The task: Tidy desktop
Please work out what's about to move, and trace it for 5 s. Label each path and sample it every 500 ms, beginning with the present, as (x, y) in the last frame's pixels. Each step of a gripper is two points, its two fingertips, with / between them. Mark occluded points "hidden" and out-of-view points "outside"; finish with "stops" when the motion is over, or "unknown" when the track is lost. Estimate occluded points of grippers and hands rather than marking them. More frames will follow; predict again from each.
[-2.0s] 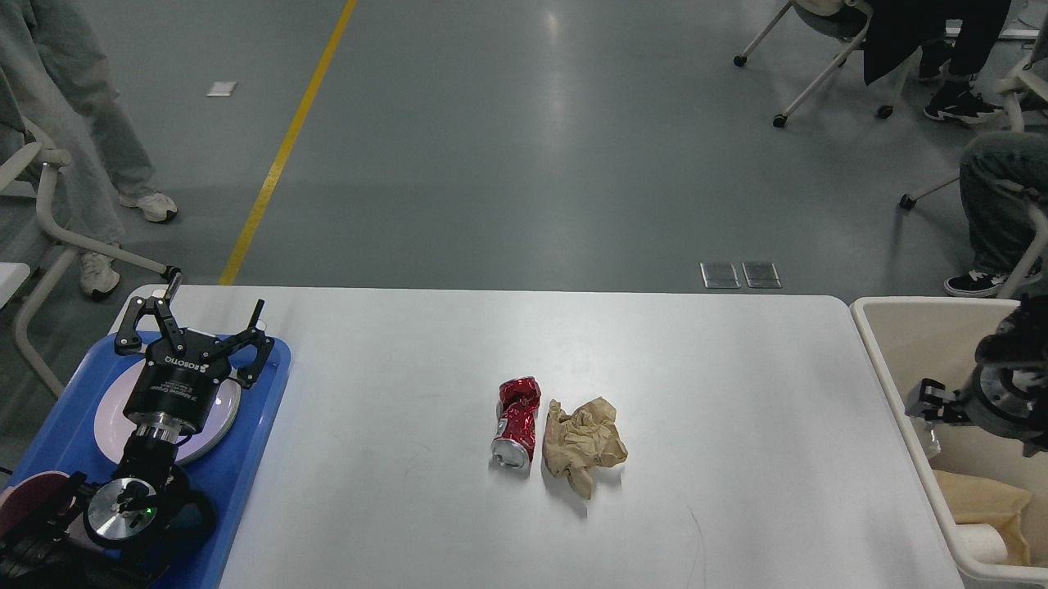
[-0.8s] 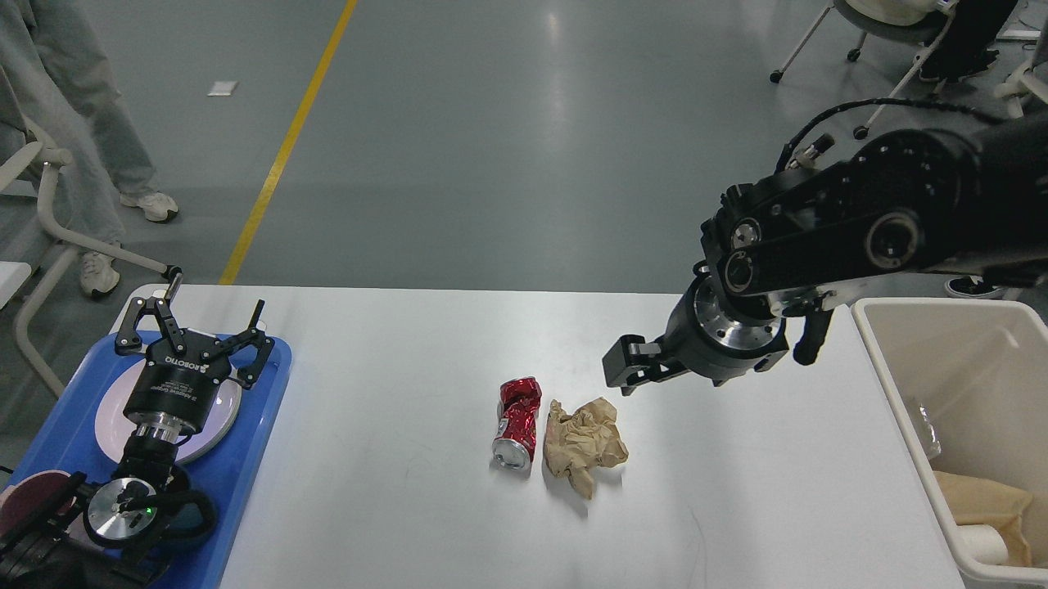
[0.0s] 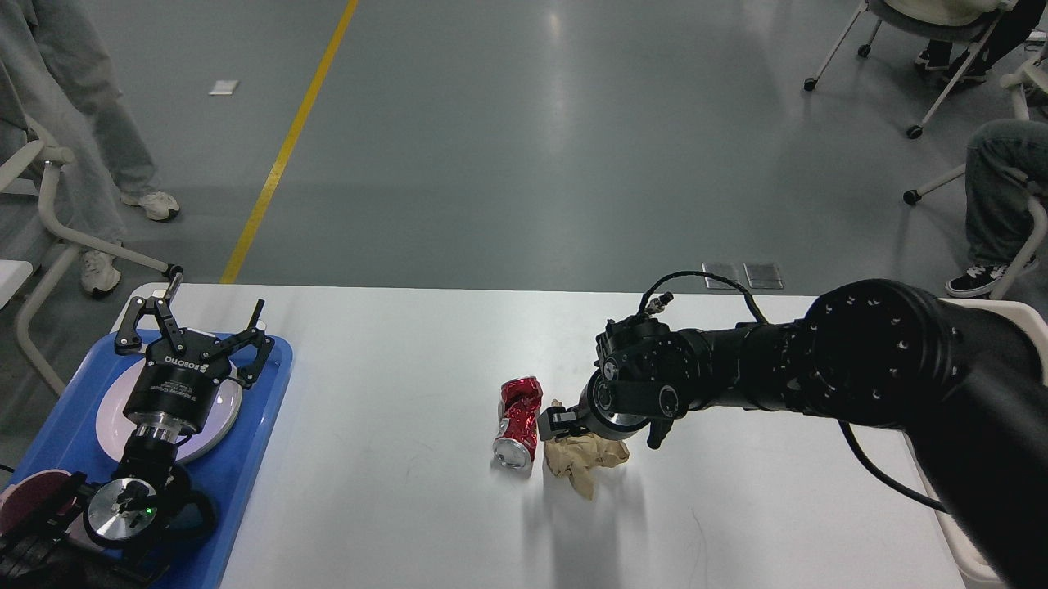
crumpled brown paper: (585, 445) (585, 447) (588, 457) (588, 458) (599, 461) (743, 430) (852, 398) (953, 407) (985, 471) (1004, 491) (1001, 486)
robot's right gripper: (560, 432)/(623, 422) (551, 434)/(609, 432) (574, 456)/(593, 455) (578, 460)/(578, 460) (588, 457)/(588, 457) (730, 418)/(730, 418) (802, 396)/(802, 396) (967, 390)/(967, 390) (982, 457)/(982, 457) (1007, 495)/(1007, 495) (968, 469)/(1044, 504)

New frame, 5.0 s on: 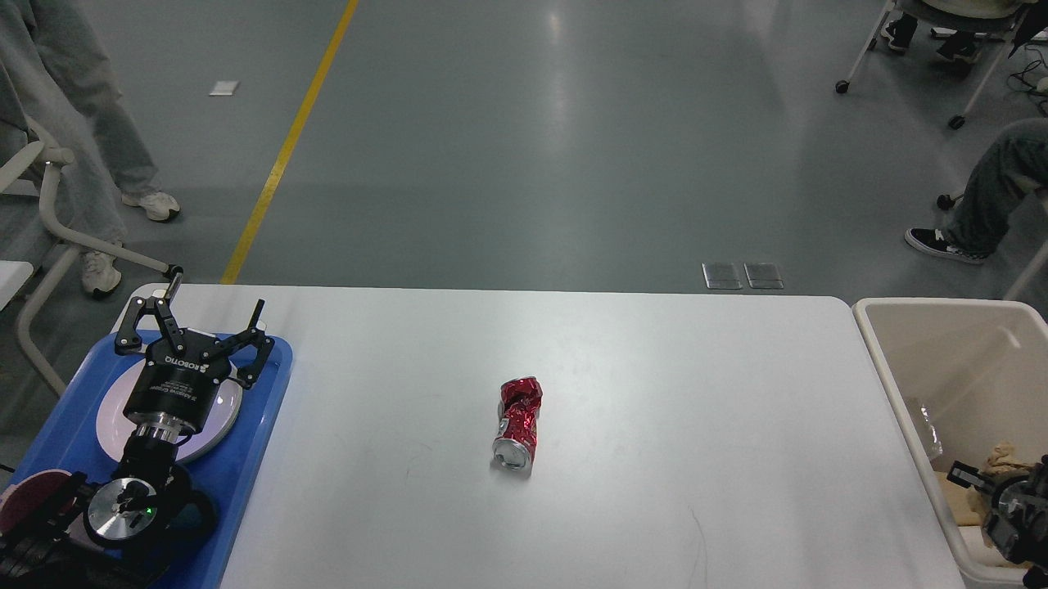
robot's right gripper: (968, 470)/(1044, 504) (971, 463)/(1046, 498) (958, 434)/(1043, 455) (821, 366)/(912, 359) (727, 338)/(821, 335) (520, 371)/(590, 367) (497, 421)/(557, 425) (492, 440)/(546, 438) (496, 448)/(544, 420) (509, 456)/(533, 442) (523, 444)/(523, 444)

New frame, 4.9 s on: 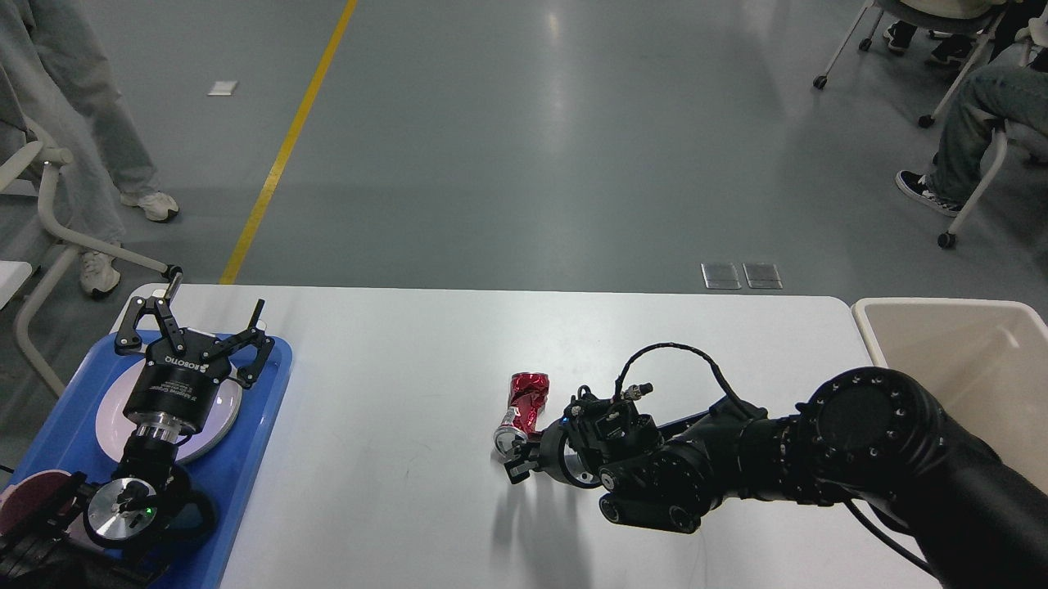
crushed red can: (521, 416) (580, 402) (639, 387) (733, 368) (838, 356) (971, 381) hidden hidden hidden (947, 463) (956, 466)
robot's right gripper: (522, 444)/(522, 444) (532, 440)/(532, 440) (588, 386)/(588, 386) (750, 365)/(750, 365) (850, 363)/(850, 363) (993, 386)/(993, 386) (1019, 448)/(1019, 448) (1030, 497)/(1030, 497) (986, 483)/outside (988, 447)/outside (965, 290)/(910, 336)

